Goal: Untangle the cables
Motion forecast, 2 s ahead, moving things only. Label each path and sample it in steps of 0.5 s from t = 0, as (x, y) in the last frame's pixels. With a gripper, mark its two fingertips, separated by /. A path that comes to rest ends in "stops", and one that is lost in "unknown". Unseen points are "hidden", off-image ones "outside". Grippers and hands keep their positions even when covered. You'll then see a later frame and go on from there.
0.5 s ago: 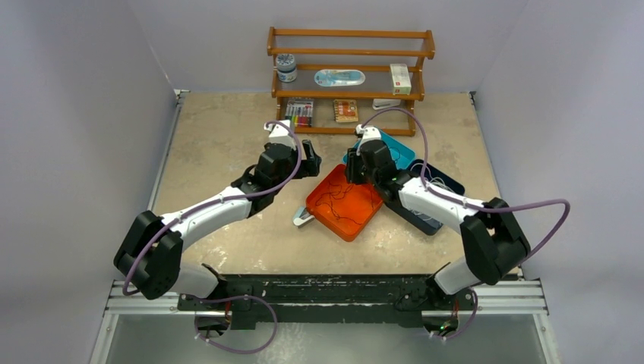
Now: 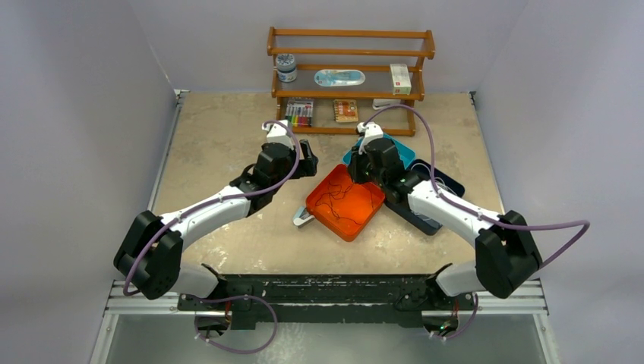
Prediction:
robot's left gripper: (292, 160)/(316, 159) (292, 160)/(316, 159) (278, 158)/(303, 155) (236, 143)/(264, 134) (199, 169)/(225, 155)
robot's right gripper: (347, 169)/(350, 168) (346, 191)/(347, 191) (344, 176)/(351, 174) (367, 133)/(391, 127) (410, 155)/(444, 152)

